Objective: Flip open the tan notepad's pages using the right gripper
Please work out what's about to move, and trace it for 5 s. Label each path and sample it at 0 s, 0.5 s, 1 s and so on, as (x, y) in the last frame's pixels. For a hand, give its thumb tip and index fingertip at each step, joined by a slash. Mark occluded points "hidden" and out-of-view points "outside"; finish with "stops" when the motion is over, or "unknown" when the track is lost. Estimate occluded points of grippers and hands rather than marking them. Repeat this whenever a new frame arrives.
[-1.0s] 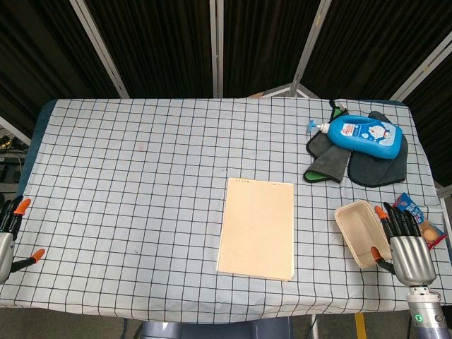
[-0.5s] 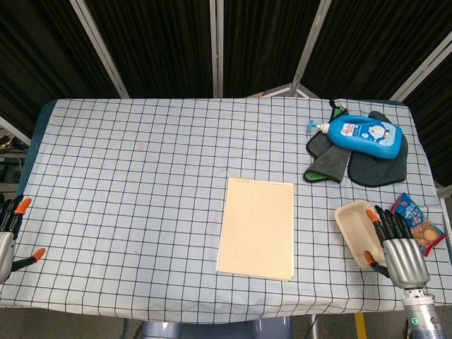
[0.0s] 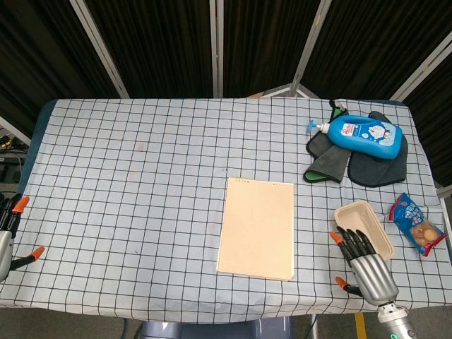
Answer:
tan notepad: (257, 229) (257, 229) (257, 229) (257, 228) (256, 226) (255, 219) (255, 224) (262, 246) (282, 253) (311, 237) (315, 210)
beige food tray: (364, 234) (364, 234) (364, 234) (364, 234) (364, 234) (364, 234) (364, 234) (364, 234) (364, 234) (364, 233) (374, 220)
left hand: (43, 248)/(28, 198) (42, 247)/(26, 197) (35, 245)/(16, 194) (28, 241)/(5, 191) (26, 241)/(2, 190) (24, 240)/(1, 190) (23, 239)/(0, 189) (25, 239)/(1, 189) (27, 239)/(4, 189) (30, 238)/(7, 189) (30, 237)/(9, 186)
right hand: (337, 278)/(331, 233) (309, 280)/(299, 243) (298, 281)/(289, 242) (291, 279)/(283, 240) (286, 276)/(279, 237) (288, 265)/(279, 230) (286, 258)/(278, 226) (293, 250)/(285, 245) (312, 237)/(306, 232) (340, 193)/(335, 186) (335, 145)/(333, 141)

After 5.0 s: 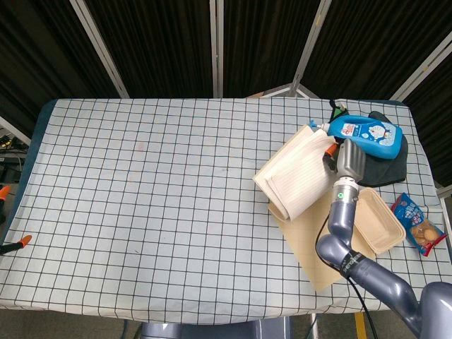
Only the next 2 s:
tan notepad: (315, 210) (302, 198) (299, 198) stops
right hand: (335, 145)/(333, 141) (310, 121)/(307, 117) (298, 120)/(294, 115) (271, 137)/(285, 108) (271, 141)/(286, 104)

